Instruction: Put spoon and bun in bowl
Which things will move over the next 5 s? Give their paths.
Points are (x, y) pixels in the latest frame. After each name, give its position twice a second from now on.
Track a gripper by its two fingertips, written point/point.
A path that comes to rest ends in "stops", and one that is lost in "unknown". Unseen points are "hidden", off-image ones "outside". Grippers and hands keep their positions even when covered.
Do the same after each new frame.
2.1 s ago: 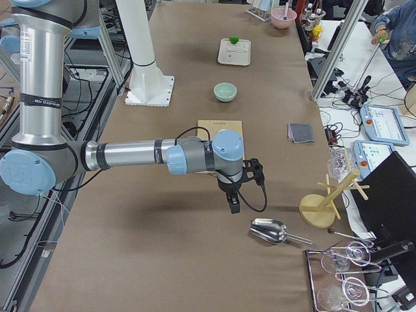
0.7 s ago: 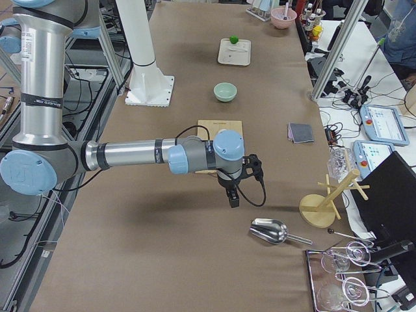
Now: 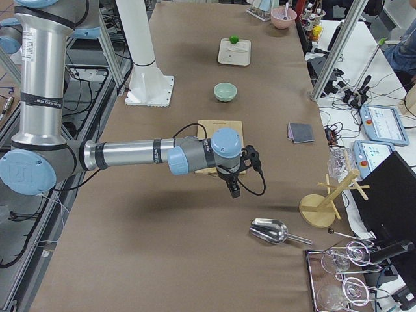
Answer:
white spoon: (237, 50) (237, 50) (237, 50) (237, 50) (237, 50) (237, 50) (237, 50) (237, 49) (236, 51) (234, 59) (231, 68)
robot's left gripper: outside/(233, 3) (239, 11)/(237, 16) (243, 23)/(241, 30) (241, 35)/(240, 41) (241, 42)/(239, 48) (240, 44)/(238, 50) (240, 46)/(239, 50) (239, 48)/(239, 49) (240, 47)/(239, 48) (237, 58)/(237, 59) (231, 71)/(231, 71)
robot's right gripper: (225, 172)/(233, 193) (224, 164)/(234, 183) (221, 147)/(228, 166) (215, 131)/(221, 148) (215, 123)/(220, 139) (214, 121)/(218, 136) (213, 120)/(217, 135) (212, 120)/(217, 135) (212, 122)/(217, 136) (214, 119)/(218, 133) (217, 119)/(220, 131)

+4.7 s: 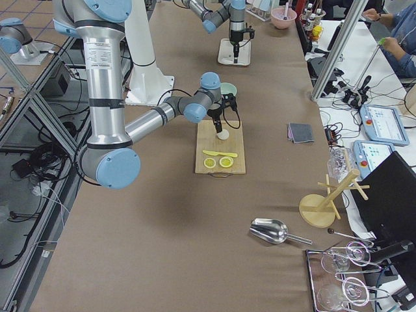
white spoon: (233, 61) (230, 72) (227, 83) (228, 89) (230, 94) (230, 94) (230, 94) (230, 94) hidden hidden hidden
white bun: (223, 135) (223, 135) (223, 135) (223, 134) (222, 132) (225, 108) (224, 101) (223, 96) hidden hidden hidden
robot's left gripper: (235, 63)/(235, 64) (229, 74)/(229, 74) (226, 85)/(227, 86) (229, 89)/(229, 90) (229, 87)/(229, 91) (231, 63)/(230, 67) (236, 41)/(233, 44) (239, 35)/(236, 38) (242, 30)/(239, 34) (245, 11)/(241, 16) outside/(239, 5)
robot's right gripper: (214, 119)/(219, 132) (218, 121)/(222, 132) (221, 125)/(225, 135) (221, 128)/(224, 136) (222, 130)/(223, 132) (226, 108)/(226, 110) (223, 85)/(223, 87) (222, 81)/(222, 86) (222, 82)/(223, 93) (226, 109)/(229, 122) (229, 138)/(235, 154)

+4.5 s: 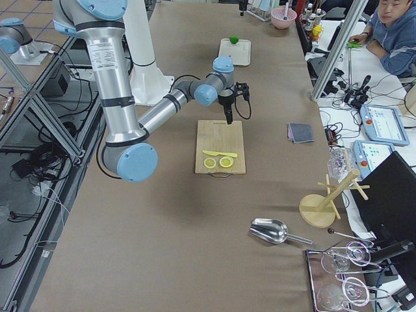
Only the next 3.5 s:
robot's left gripper: (245, 10)/(241, 15) outside/(238, 5) outside/(232, 3) outside outside outside outside outside
robot's right gripper: (226, 110)/(229, 124) (229, 140)/(235, 156) (231, 167)/(239, 186) (226, 184)/(234, 204) (223, 190)/(230, 211) (223, 191)/(231, 212) (223, 193)/(230, 215) (222, 194)/(229, 216)

